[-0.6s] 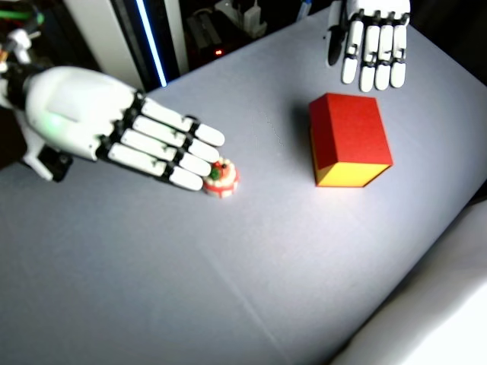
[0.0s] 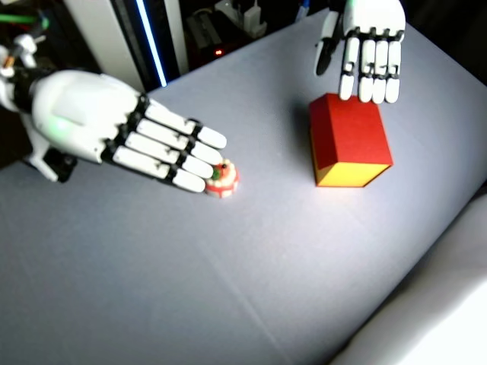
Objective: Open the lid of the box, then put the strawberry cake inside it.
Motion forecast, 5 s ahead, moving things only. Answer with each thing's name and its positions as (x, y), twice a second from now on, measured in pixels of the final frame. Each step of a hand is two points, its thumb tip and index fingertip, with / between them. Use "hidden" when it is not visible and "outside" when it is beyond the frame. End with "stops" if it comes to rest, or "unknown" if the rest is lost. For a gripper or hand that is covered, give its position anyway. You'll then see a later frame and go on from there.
red and yellow lidded box: (350, 141) (350, 143) (350, 144) (354, 145) (368, 144) (385, 148) (358, 154) stops
toy strawberry cake: (221, 178) (221, 178) (221, 178) (221, 178) (221, 178) (221, 178) (221, 178) hidden hidden hidden (325, 145)
left robot hand: (162, 126)/(224, 143) (162, 128)/(223, 145) (162, 129)/(223, 147) (162, 131)/(222, 149) (159, 132)/(221, 151) (160, 135)/(221, 154) (168, 134)/(226, 149) (195, 149)/(238, 157) (211, 168)/(237, 173) (247, 149)/(274, 149) (317, 131)/(348, 126)
right robot hand: (320, 73)/(345, 98) (324, 83)/(356, 109) (328, 92)/(368, 119) (346, 89)/(396, 112) (386, 81)/(462, 93) (415, 87)/(485, 88) (358, 77)/(403, 84) (339, 65)/(365, 80) (331, 58)/(352, 77) (326, 53)/(342, 76) (323, 54)/(335, 73)

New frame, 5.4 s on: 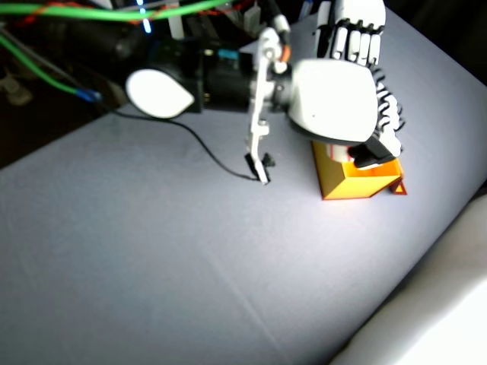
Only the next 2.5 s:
toy strawberry cake: (347, 142) (374, 144) (372, 150) (361, 155) (355, 158) (355, 158)
left robot hand: (355, 125)/(385, 125) (376, 125)/(419, 129) (373, 128)/(414, 132) (373, 115)/(423, 115) (334, 104)/(391, 102) (255, 97)/(315, 96)
right robot hand: (320, 59)/(333, 77) (317, 65)/(340, 84) (317, 67)/(340, 87) (315, 63)/(333, 81) (320, 58)/(335, 76) (330, 53)/(348, 72)

